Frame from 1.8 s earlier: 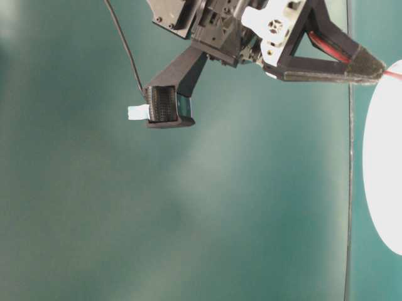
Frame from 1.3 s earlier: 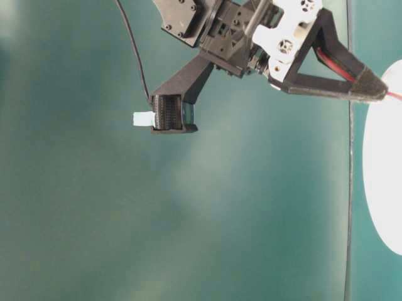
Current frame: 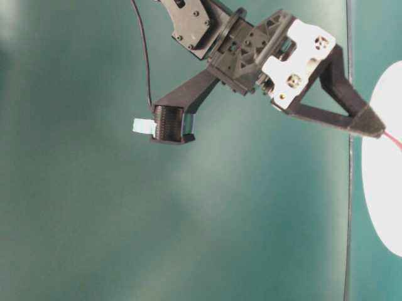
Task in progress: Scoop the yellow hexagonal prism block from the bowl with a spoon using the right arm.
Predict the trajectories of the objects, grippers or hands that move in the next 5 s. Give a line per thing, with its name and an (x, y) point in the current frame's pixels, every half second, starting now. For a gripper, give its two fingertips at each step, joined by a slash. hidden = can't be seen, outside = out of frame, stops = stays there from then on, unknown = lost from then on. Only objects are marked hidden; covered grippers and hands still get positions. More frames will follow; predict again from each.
red plastic spoon: (388, 135) (376, 140) (335, 103) (347, 87) (359, 77) (369, 83) (372, 118) (376, 154) (395, 148) (399, 149) (398, 132)
robot's right gripper: (375, 139)/(361, 136) (361, 143)/(349, 140) (310, 85)/(307, 90) (326, 83)/(325, 84) (333, 71)/(330, 71) (359, 76)/(353, 75) (370, 126)/(360, 121) (358, 164)/(349, 155) (390, 156)/(376, 147) (388, 156)/(375, 148) (390, 142)/(376, 135)

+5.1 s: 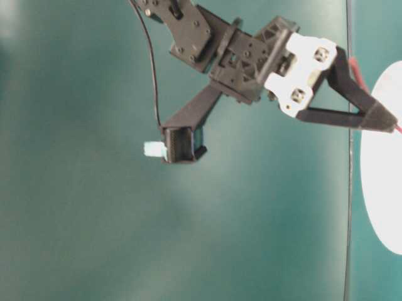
red plastic spoon: (398, 128) (381, 98) (357, 97) (333, 96) (309, 95) (282, 92) (256, 89) (234, 87) stops
yellow hexagonal block: hidden (401, 161) (375, 160) (348, 159) (321, 158) (293, 151) (264, 145) (241, 140) stops
robot's right gripper: (388, 136)/(374, 129) (367, 99)/(356, 98) (363, 94)/(353, 94) (356, 94)/(345, 95) (286, 83)/(278, 89) (218, 70)/(211, 79) stops

